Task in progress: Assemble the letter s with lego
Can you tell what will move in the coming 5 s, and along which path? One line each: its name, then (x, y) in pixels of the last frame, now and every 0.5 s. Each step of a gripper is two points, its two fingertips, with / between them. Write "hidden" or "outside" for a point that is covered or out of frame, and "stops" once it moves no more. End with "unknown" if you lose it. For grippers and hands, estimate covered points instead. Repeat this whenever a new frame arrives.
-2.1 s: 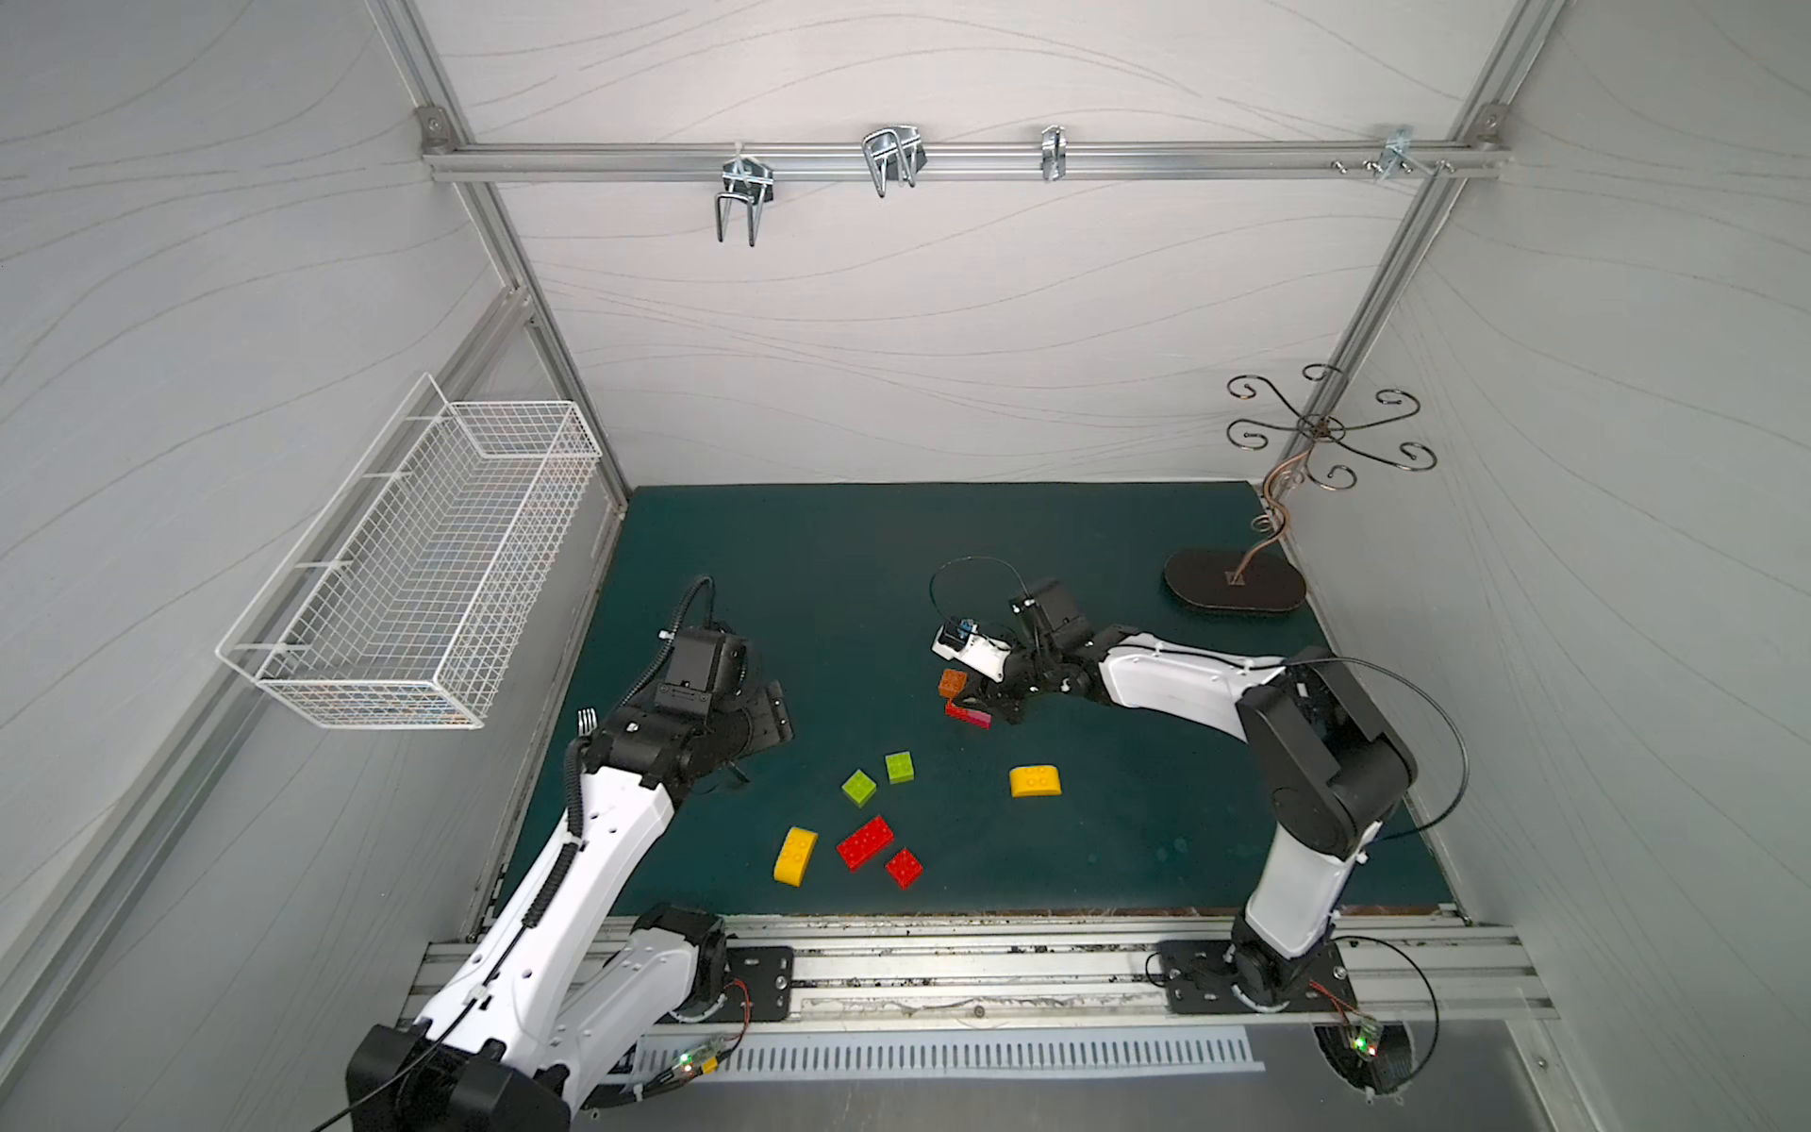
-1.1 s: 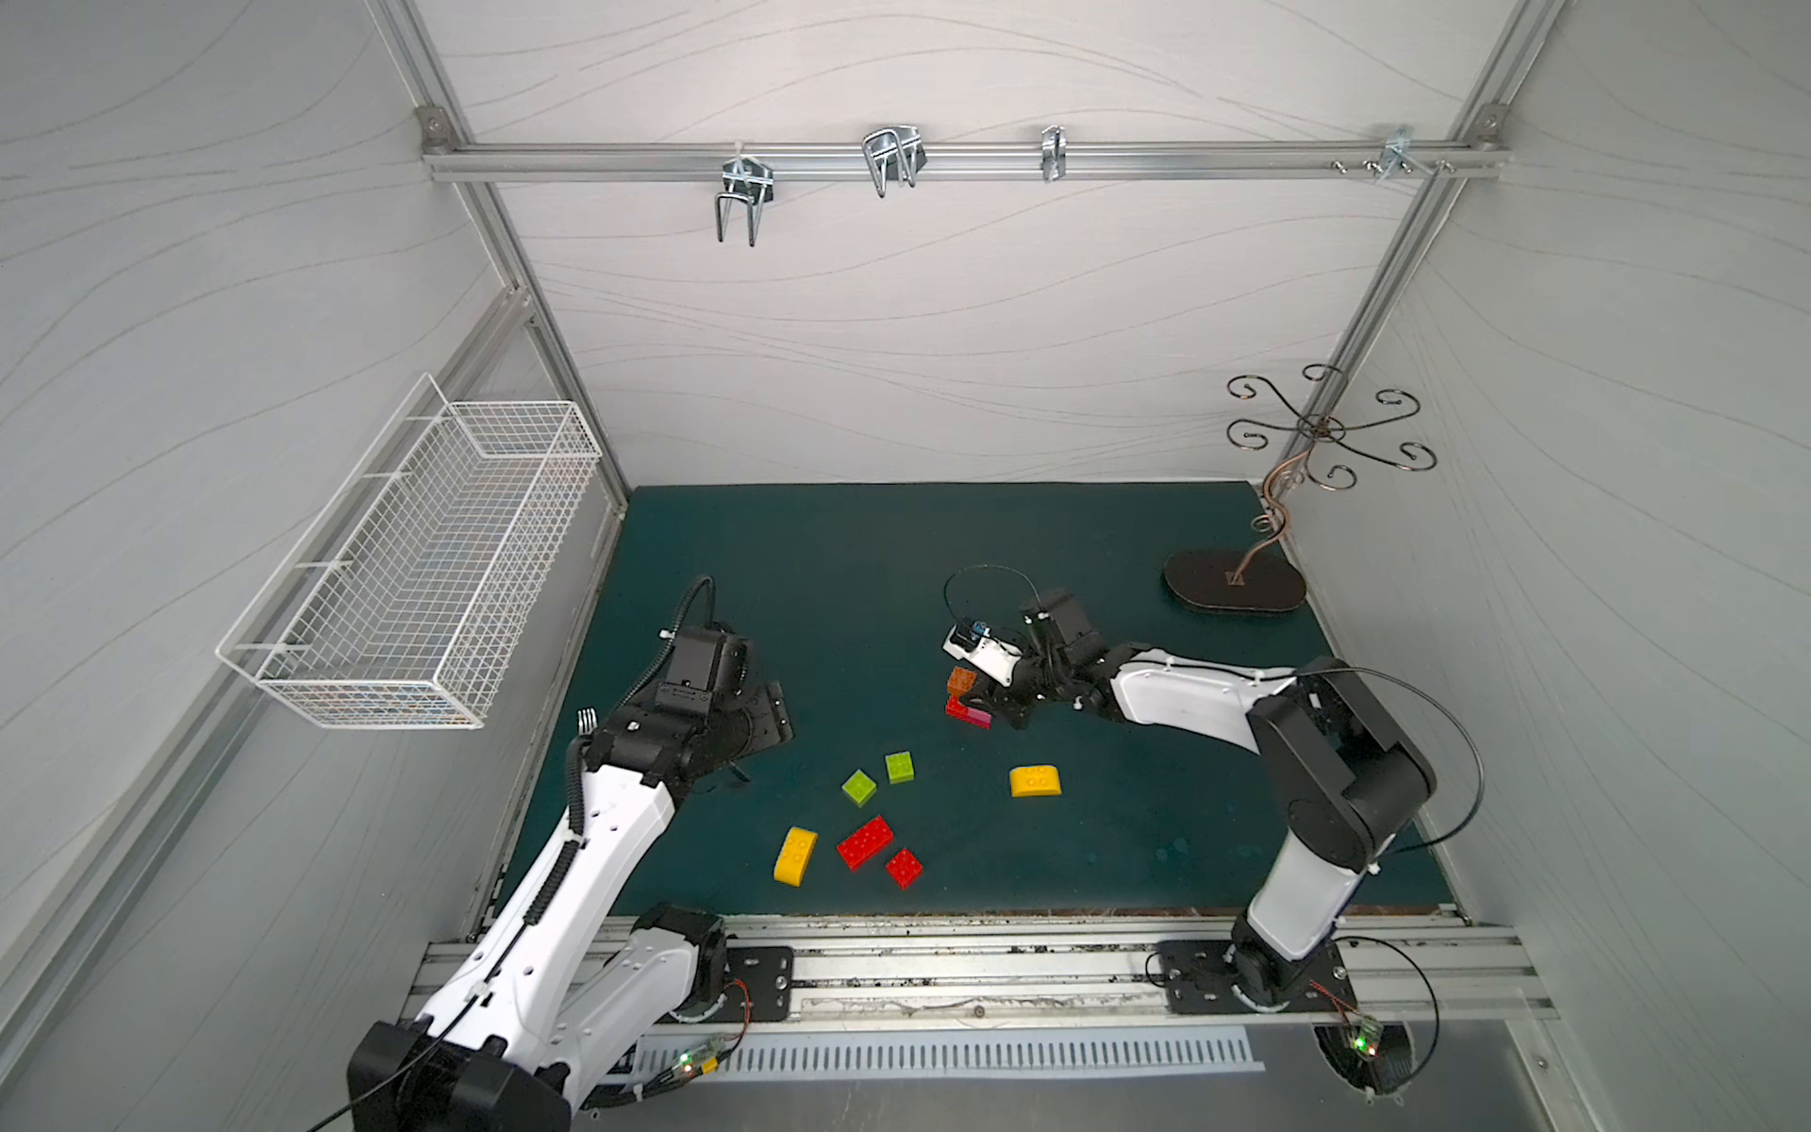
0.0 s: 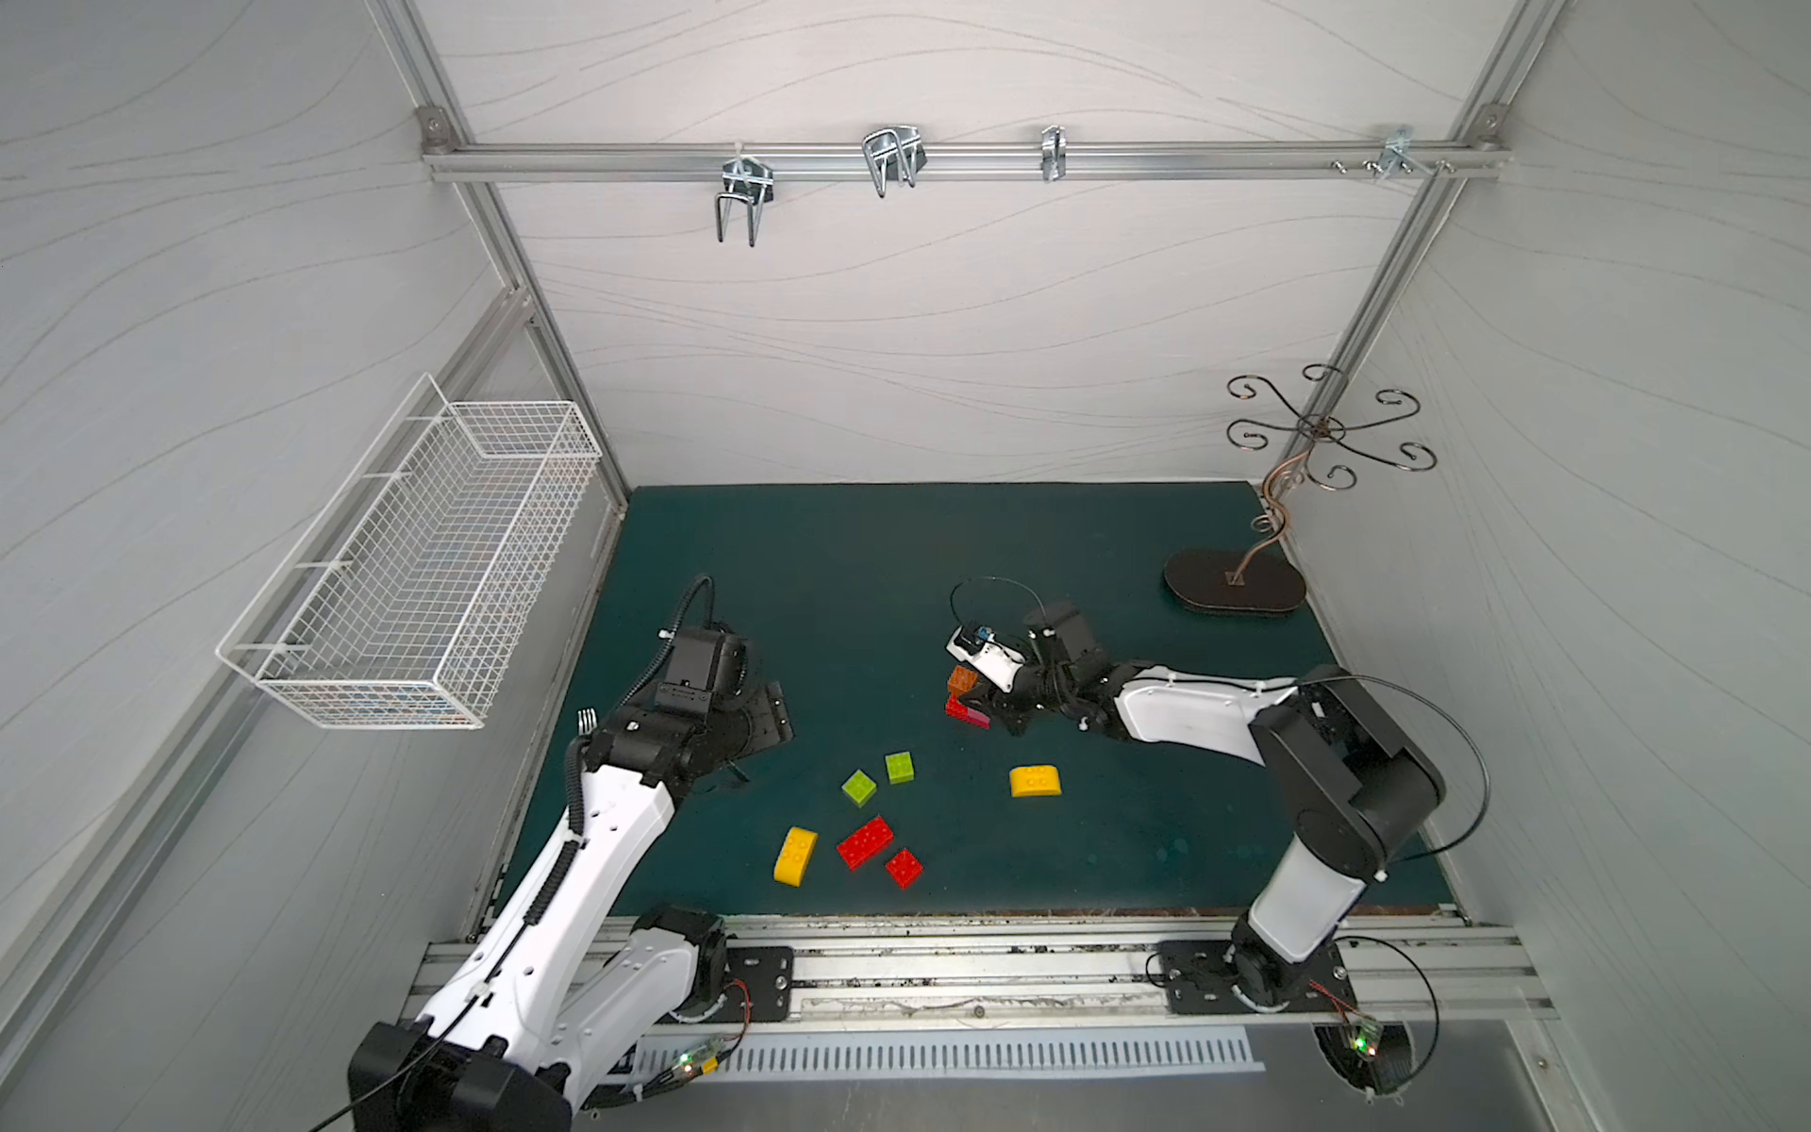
right gripper: (965, 702)/(982, 682) (959, 699)/(976, 679) (959, 699)/(976, 679) (973, 722)/(996, 696) (999, 716)/(1024, 696) (1055, 812)/(1064, 778) (1039, 792)/(1049, 760) (987, 745)/(1005, 714) (968, 719)/(988, 696) (968, 721)/(988, 699) (991, 711)/(1011, 688)

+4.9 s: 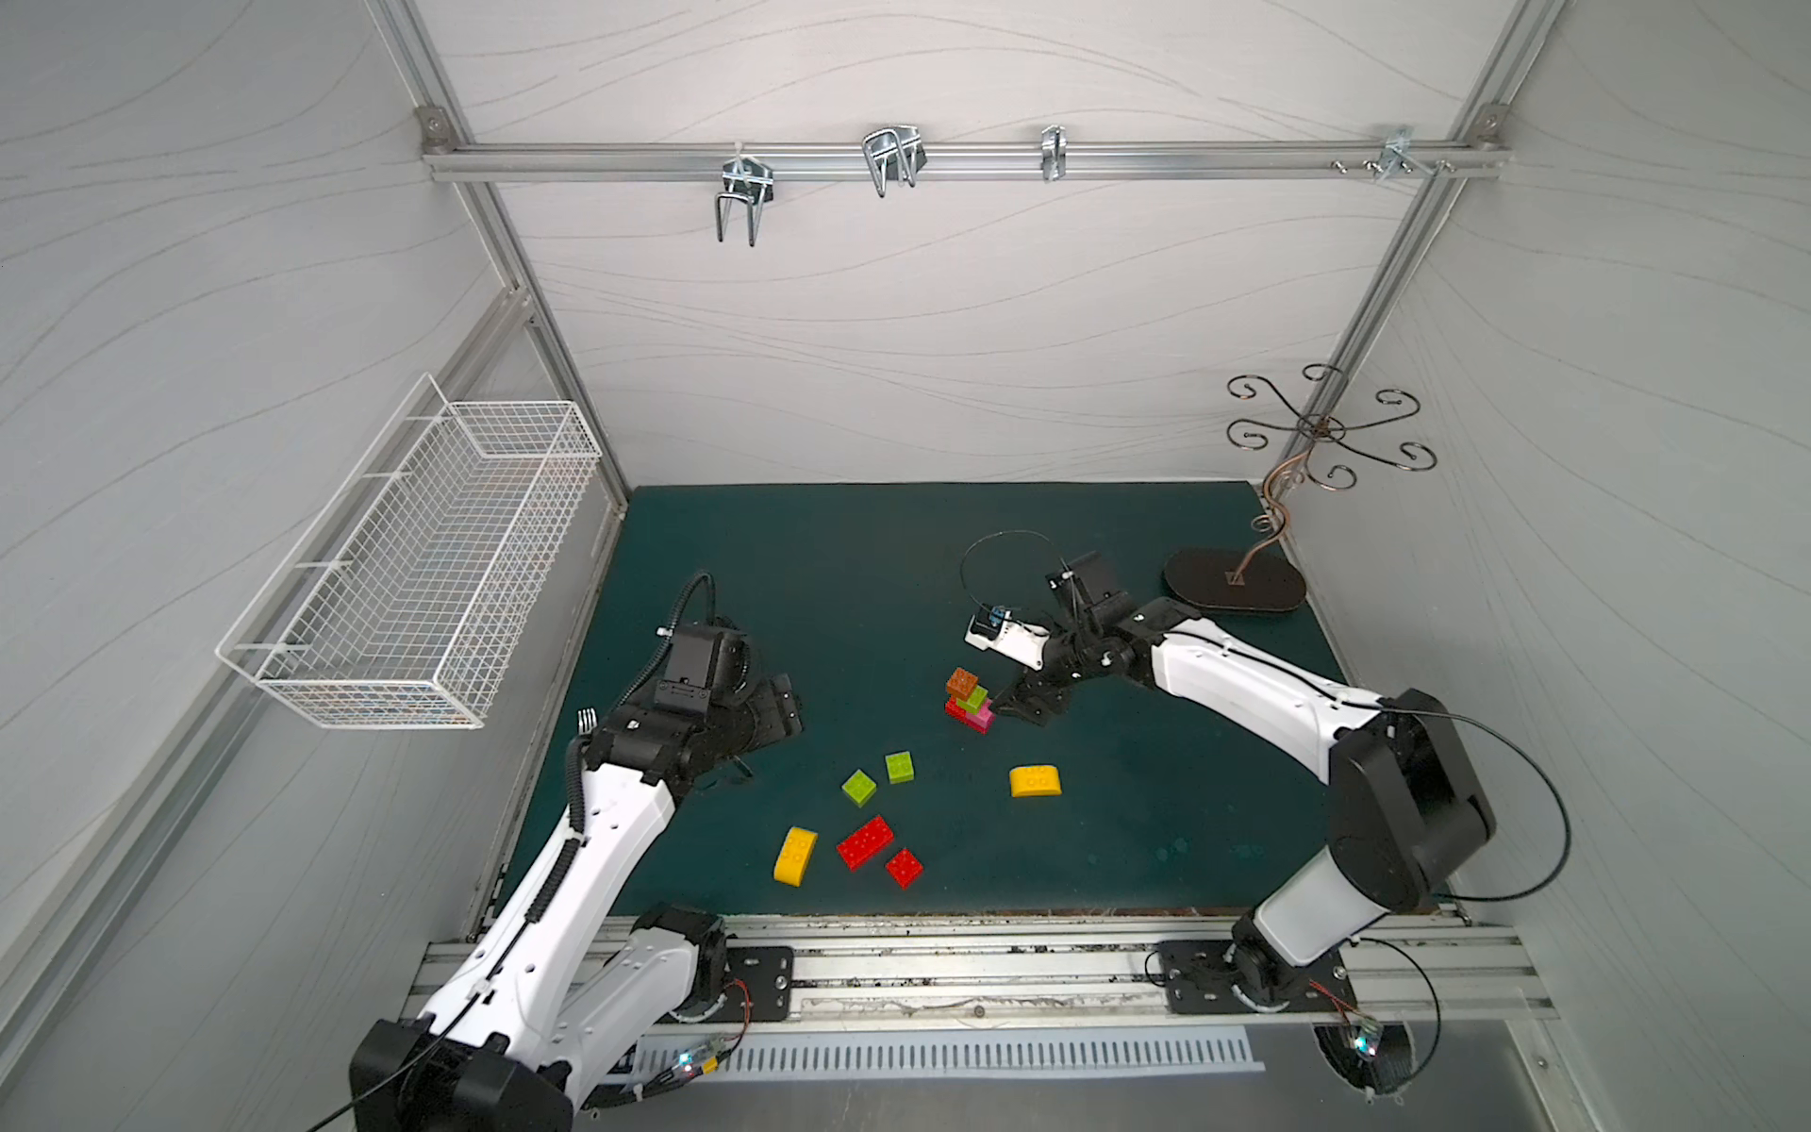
right gripper: (996, 710)/(1016, 688) (970, 714)/(990, 692) (962, 718)/(980, 695) (968, 713)/(981, 690) (957, 711)/(964, 688) (958, 720)/(960, 694) (1007, 756)/(1009, 727) (1057, 791)/(1057, 760) (1062, 811)/(1062, 777) (1052, 801)/(1054, 769) (1043, 795)/(1043, 770)

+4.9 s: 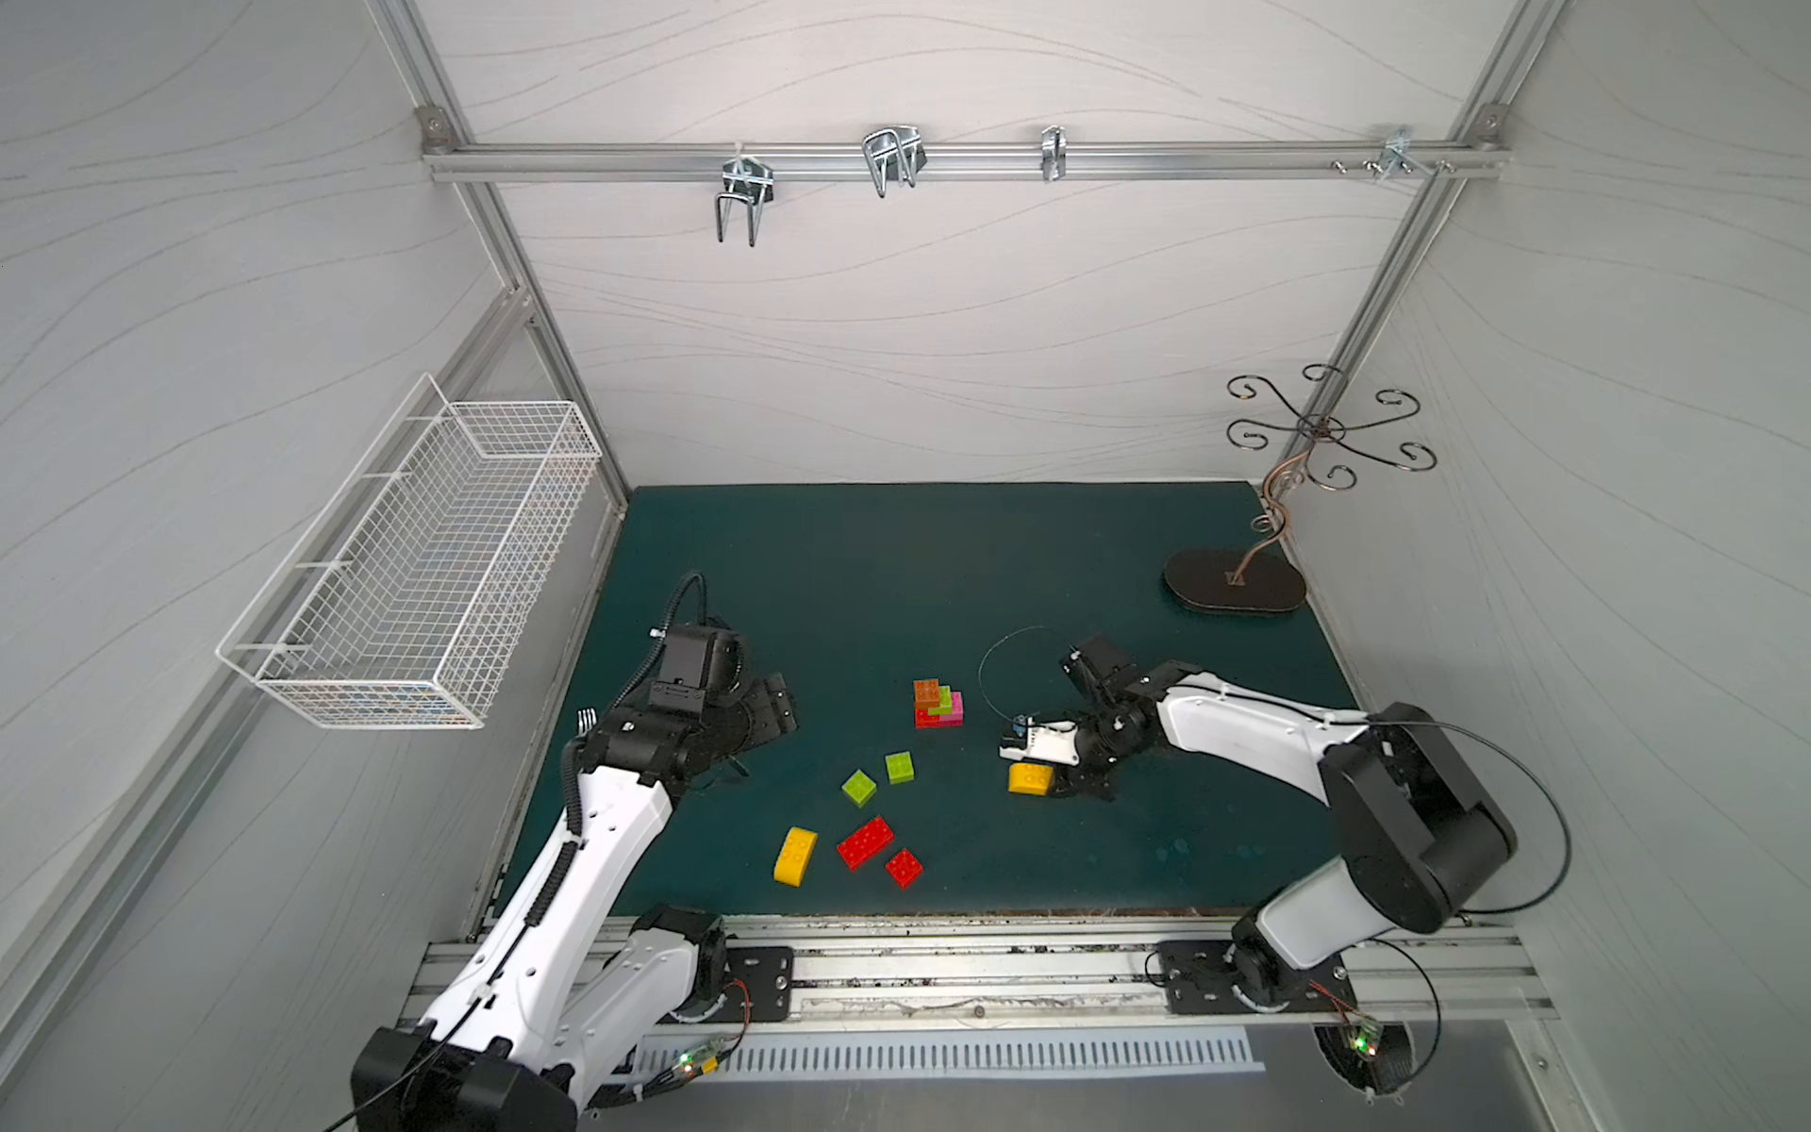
yellow lego brick: (1033, 778) (994, 792) (963, 788) (953, 770) (963, 770) (969, 765) (970, 743) (952, 683) stops
left gripper: (795, 727)/(787, 691) (845, 764)/(840, 737) (904, 791)/(896, 765) (955, 790)/(942, 763) (963, 780)/(954, 757) (967, 771)/(956, 751) (957, 756)/(949, 736) (919, 718)/(924, 693) (920, 706)/(929, 680) stops
right gripper: (1050, 792)/(1050, 767) (1016, 807)/(1016, 781) (985, 805)/(988, 781) (970, 789)/(978, 766) (980, 787)/(988, 762) (985, 782)/(994, 757) (985, 760)/(995, 737) (971, 695)/(975, 672) (970, 689)/(971, 666) (966, 693)/(964, 670) (961, 693)/(956, 671)

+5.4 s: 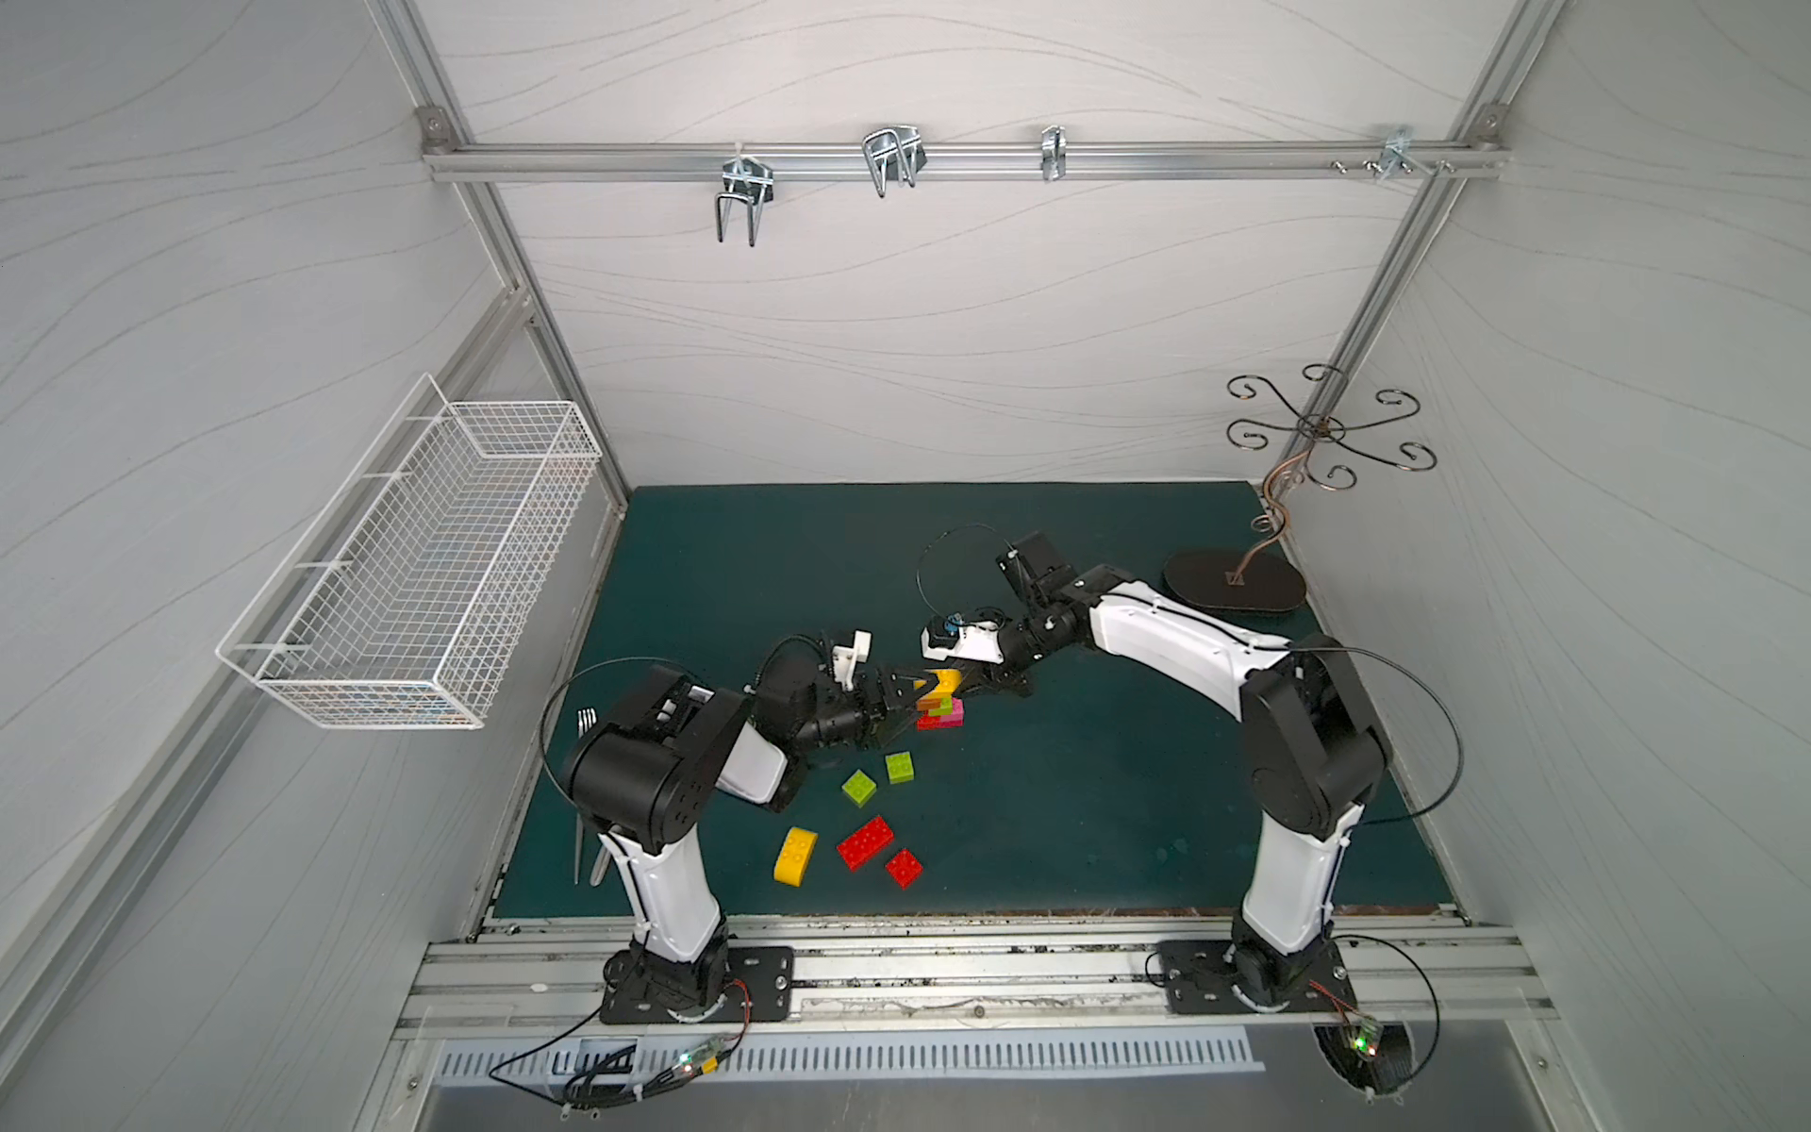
left gripper: (931, 699)/(934, 676) (931, 702)/(934, 682) (931, 702)/(934, 682) (931, 702)/(934, 682) (931, 702)/(934, 682) (931, 702)/(934, 684) (931, 702)/(934, 685) (931, 702)/(936, 685) (911, 695)/(923, 664) (840, 675)/(856, 644) (821, 675)/(838, 649)
right gripper: (959, 693)/(954, 671) (962, 699)/(956, 676) (959, 696)/(954, 674) (959, 694)/(954, 671) (959, 693)/(954, 671) (959, 693)/(954, 671) (959, 693)/(954, 671) (964, 700)/(958, 671) (997, 715)/(1009, 693) (984, 732)/(999, 708) (956, 729)/(968, 704)

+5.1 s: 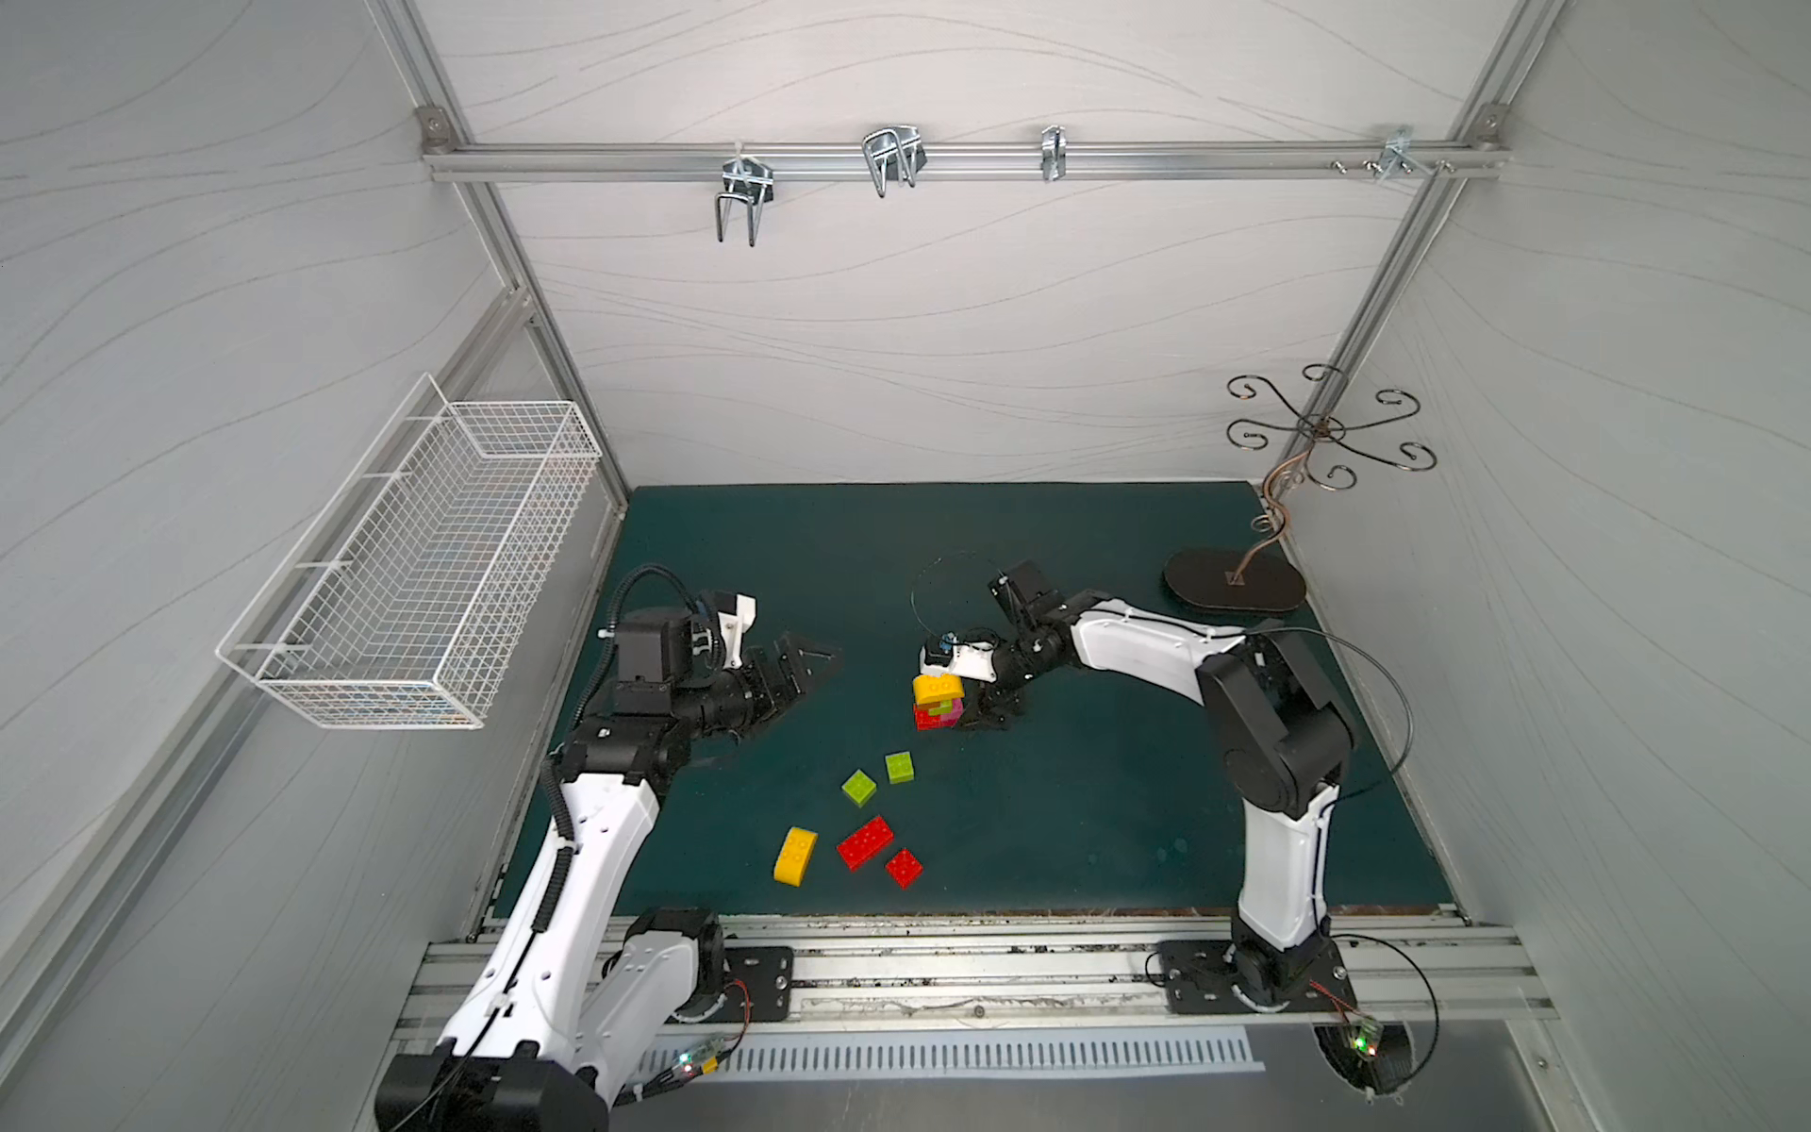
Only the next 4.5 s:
orange and green lego piece: (934, 696) (934, 703) (934, 705) (934, 705) (932, 705) (933, 690) (918, 631) (891, 624) (876, 633) (873, 639)
red and pink lego piece: (940, 713) (937, 720) (937, 722) (937, 722) (937, 722) (934, 711) (916, 658) (889, 654) stops
yellow lego brick: (937, 688) (937, 695) (937, 696) (937, 696) (937, 696) (937, 677) (923, 610) (895, 601) (873, 613) (870, 621)
right gripper: (951, 727)/(962, 702) (951, 753)/(964, 721) (951, 753)/(968, 722) (945, 749)/(966, 720) (939, 742)/(962, 715) (939, 720)/(959, 698) (924, 659)/(941, 637) (899, 650)/(912, 625) (886, 653)/(898, 629) (883, 654)/(896, 633)

